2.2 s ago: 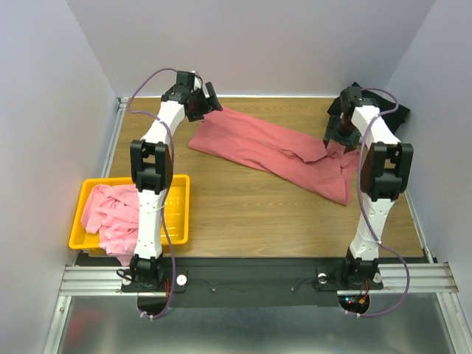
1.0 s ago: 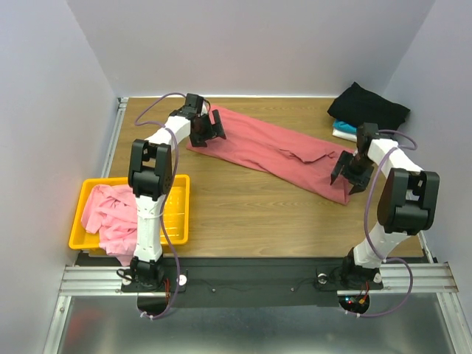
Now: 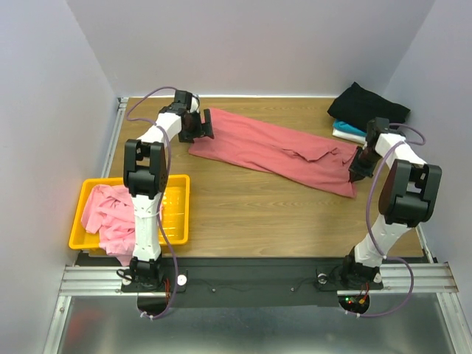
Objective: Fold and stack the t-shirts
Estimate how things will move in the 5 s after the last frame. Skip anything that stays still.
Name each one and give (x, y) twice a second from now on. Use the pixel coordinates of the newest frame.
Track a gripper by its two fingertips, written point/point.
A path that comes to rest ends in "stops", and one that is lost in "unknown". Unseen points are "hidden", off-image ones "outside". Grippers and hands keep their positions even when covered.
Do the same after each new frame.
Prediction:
coral red t-shirt: (276, 151) (276, 151) (276, 151) (275, 152) (273, 151) (272, 148) (271, 148) (271, 150) (271, 150) (271, 157) (271, 162)
robot's left gripper: (194, 141)/(214, 137) (201, 140)/(221, 133) (211, 154)/(231, 147) (206, 153)/(226, 146) (201, 151)/(220, 143) (198, 149)/(218, 144) (198, 149)/(218, 144) (201, 130)/(221, 125) (220, 144)/(239, 139) (214, 147)/(234, 142) (208, 145)/(229, 141)
robot's right gripper: (350, 181)/(350, 181) (342, 177)/(353, 183) (339, 186)/(351, 192) (339, 193)/(349, 198) (345, 193)/(345, 193) (352, 175)/(352, 175) (355, 178)/(360, 180) (349, 166)/(360, 173) (317, 164)/(327, 169) (318, 182)/(328, 187) (317, 177)/(328, 182)

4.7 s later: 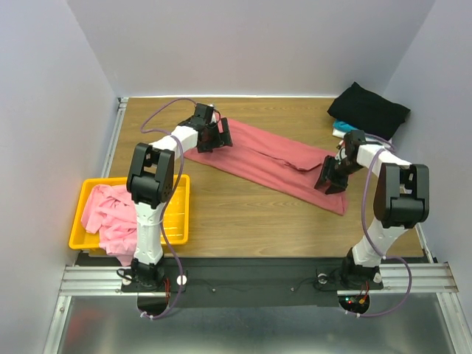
robot's left gripper: (211, 150)/(231, 145) (216, 134)/(237, 132) (226, 148)/(246, 148) (224, 154)/(245, 153) (223, 158)/(244, 157) (223, 159)/(244, 158) (223, 159)/(244, 157) (226, 152)/(246, 151) (215, 159)/(237, 157) (214, 148)/(235, 146) (209, 150)/(230, 149)
robot's right gripper: (316, 188)/(327, 193) (312, 159)/(323, 164) (283, 163)/(295, 164) (286, 171)/(299, 170) (296, 168)/(297, 168) (301, 154)/(302, 154) (298, 149)/(313, 146) (298, 148)/(313, 150) (311, 163)/(326, 167) (314, 177)/(328, 182) (312, 165)/(326, 170)

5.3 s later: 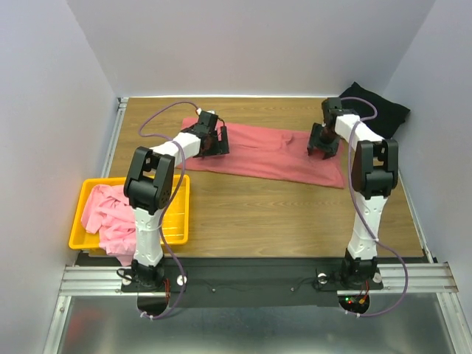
coral red t-shirt: (262, 152) (255, 144) (255, 144) (255, 144) (255, 146) (262, 156) (272, 169) (274, 173) (275, 173) (278, 173) (285, 173)
robot's left gripper: (204, 156)/(225, 153) (200, 151)/(222, 148) (198, 136)/(220, 133) (198, 147)/(220, 145) (203, 157)/(224, 151) (228, 181)/(249, 174) (255, 205)/(277, 201) (245, 194)/(268, 195) (240, 206)/(262, 210) (259, 213)/(280, 218) (280, 221)/(300, 228)
robot's right gripper: (308, 153)/(321, 157) (296, 125)/(309, 131) (299, 131)/(313, 137) (300, 141)/(314, 147) (301, 127)/(315, 133) (300, 115)/(315, 121) (294, 113)/(309, 118) (289, 116)/(307, 121) (283, 147)/(301, 151) (281, 150)/(299, 154) (276, 142)/(293, 145)

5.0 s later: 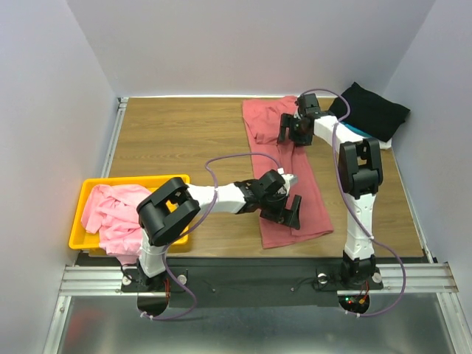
coral red t-shirt: (285, 173) (281, 170) (281, 170) (281, 170) (281, 170) (281, 170) (281, 170) (281, 170) (281, 170) (280, 166) (279, 157)
robot's left gripper: (280, 221)/(300, 228) (264, 210)/(287, 216) (243, 229)/(265, 234) (244, 236)/(265, 238) (240, 234)/(261, 235) (238, 236)/(259, 237) (243, 235)/(260, 236) (249, 240)/(262, 241) (262, 242)/(262, 242) (256, 239)/(256, 239) (256, 206)/(256, 206)
robot's right gripper: (276, 142)/(293, 145) (284, 147)/(305, 151) (305, 205)/(326, 210) (312, 219)/(326, 223) (311, 228)/(325, 233) (314, 234)/(323, 238) (316, 235)/(317, 235) (316, 235)/(317, 235) (315, 232)/(316, 233) (313, 216)/(314, 216) (307, 198)/(308, 198)

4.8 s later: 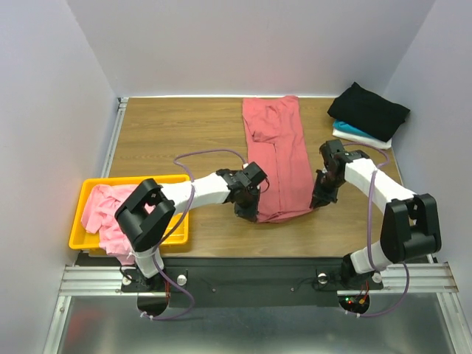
coral red t-shirt: (279, 160) (278, 154) (277, 147) (277, 142) stops
robot's left gripper: (255, 220)/(255, 220) (256, 197)/(256, 197) (253, 167)/(253, 167) (248, 159)/(248, 159) (250, 154)/(250, 154) (237, 138)/(256, 133) (243, 147)/(263, 146) (240, 173)/(260, 174) (242, 172)/(262, 173) (242, 172)/(262, 173) (247, 182)/(264, 183)
robot's right gripper: (310, 207)/(311, 207) (303, 184)/(304, 185) (298, 162)/(300, 163) (297, 148)/(299, 149) (301, 146)/(302, 146) (293, 126)/(309, 133) (294, 133)/(311, 140) (300, 158)/(318, 165) (305, 168)/(319, 174) (309, 174)/(315, 177) (309, 175)/(312, 177)

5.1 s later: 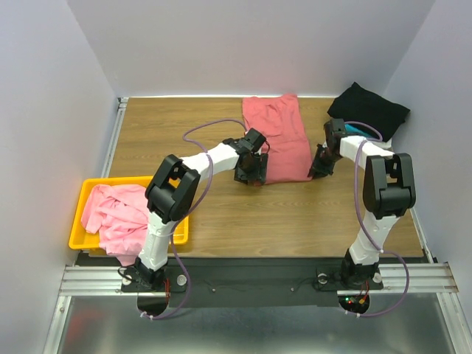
coral red t-shirt: (277, 139) (278, 140) (282, 149) (288, 168) (286, 183) (285, 182) (286, 174) (281, 165) (278, 167) (276, 184) (278, 190)
robot's left gripper: (248, 182)/(264, 183) (256, 181)/(258, 181) (255, 190)/(255, 190) (257, 204)/(257, 204) (261, 215)/(261, 215) (264, 208)/(265, 208) (265, 189)/(265, 188) (259, 174)/(260, 173) (255, 189)/(255, 189) (258, 212)/(258, 212) (261, 209)/(261, 209)
robot's right gripper: (309, 176)/(312, 177) (308, 179)/(310, 180) (310, 184)/(312, 185) (317, 199)/(318, 200) (316, 206)/(318, 207) (313, 184)/(315, 186) (309, 161)/(310, 162) (303, 142)/(304, 143) (307, 173)/(309, 174) (307, 193)/(308, 194) (304, 184)/(306, 185)

